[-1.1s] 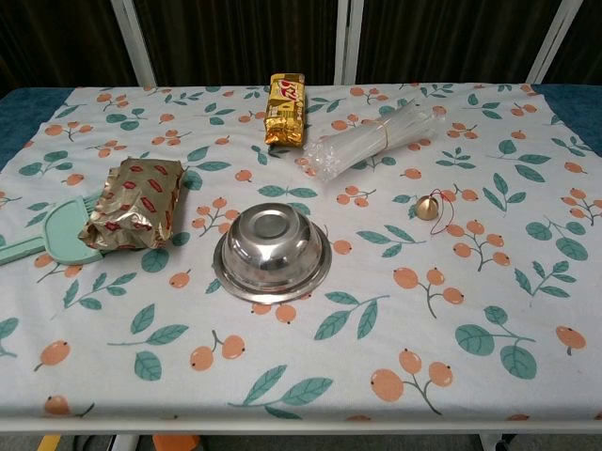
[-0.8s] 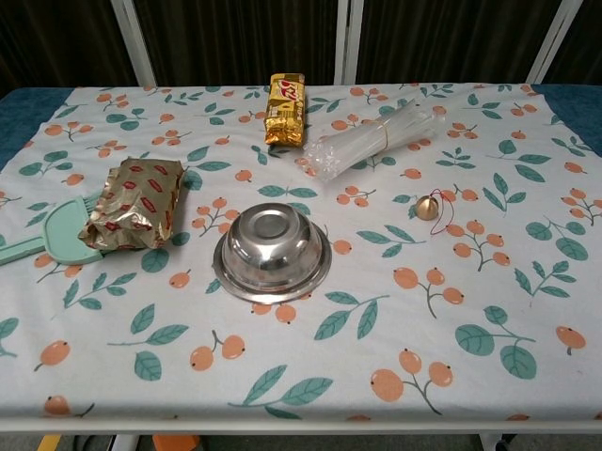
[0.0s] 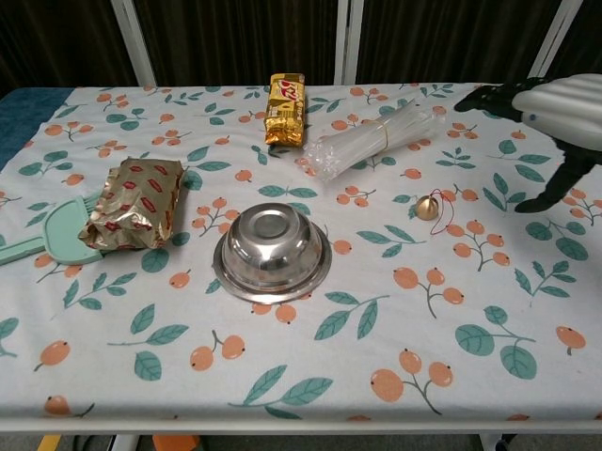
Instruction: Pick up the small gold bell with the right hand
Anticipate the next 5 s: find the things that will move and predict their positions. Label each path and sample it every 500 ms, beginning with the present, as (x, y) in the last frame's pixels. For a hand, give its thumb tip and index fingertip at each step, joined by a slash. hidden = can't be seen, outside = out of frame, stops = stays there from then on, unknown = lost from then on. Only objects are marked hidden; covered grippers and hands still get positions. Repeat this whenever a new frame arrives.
small gold bell with red string: (428, 208) (428, 208) (428, 208) (428, 208) (428, 208) (428, 208) (428, 208) (428, 207) (427, 204) (447, 159) (461, 153)
five-fingered robot hand: (516, 208)/(456, 108) (456, 206)/(410, 152) (444, 203)/(411, 170) (442, 204)/(418, 179) (440, 204)/(425, 186) (438, 201)/(428, 189) (436, 200)/(430, 192) (434, 198)/(432, 194) (434, 195)/(434, 191) (455, 150)/(456, 145) (470, 143)/(471, 138)

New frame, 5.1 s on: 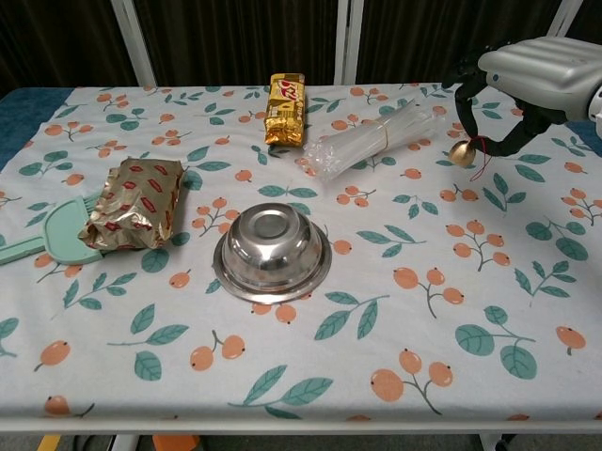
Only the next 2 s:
small gold bell with red string: (463, 153) (465, 146) (471, 152) (478, 180) (469, 202)
five-fingered robot hand: (472, 143)/(474, 138) (475, 137)/(477, 133) (480, 146)/(481, 141) (486, 171)/(489, 166) (486, 200)/(473, 186)

